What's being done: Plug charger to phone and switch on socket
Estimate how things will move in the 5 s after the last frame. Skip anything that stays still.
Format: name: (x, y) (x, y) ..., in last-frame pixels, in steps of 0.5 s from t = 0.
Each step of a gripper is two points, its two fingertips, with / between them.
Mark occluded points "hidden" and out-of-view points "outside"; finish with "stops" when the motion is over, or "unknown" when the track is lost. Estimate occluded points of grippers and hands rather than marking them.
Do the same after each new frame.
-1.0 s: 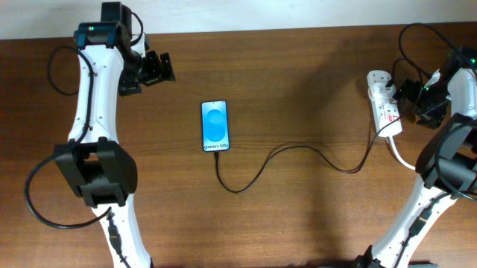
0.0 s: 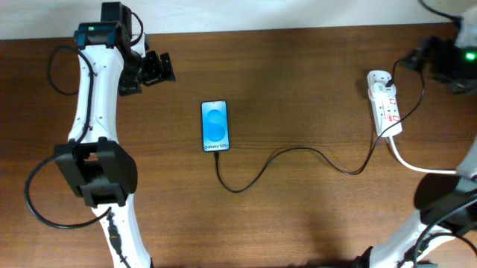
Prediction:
robot's left gripper: (142, 91)/(174, 79) (142, 91)/(174, 79) (142, 91)/(174, 79) (149, 91)/(181, 80) (150, 91)/(182, 80) (150, 91)/(182, 80) (150, 91)/(182, 80) (150, 91)/(182, 80) (150, 91)/(182, 80) (150, 91)/(182, 80) (131, 86)/(169, 75)
robot's right gripper: (398, 62)/(431, 75) (343, 64)/(376, 66) (343, 64)/(376, 66) (349, 55)/(385, 55) (352, 58)/(397, 30) (334, 140)/(374, 111) (321, 172)/(357, 151) (316, 173)/(350, 153) stops

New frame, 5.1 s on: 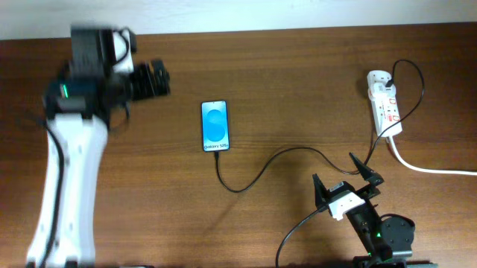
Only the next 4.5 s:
robot's left gripper: (129, 90)/(167, 81) (136, 138)/(176, 149) (139, 158)/(179, 171) (142, 164)/(180, 177) stops

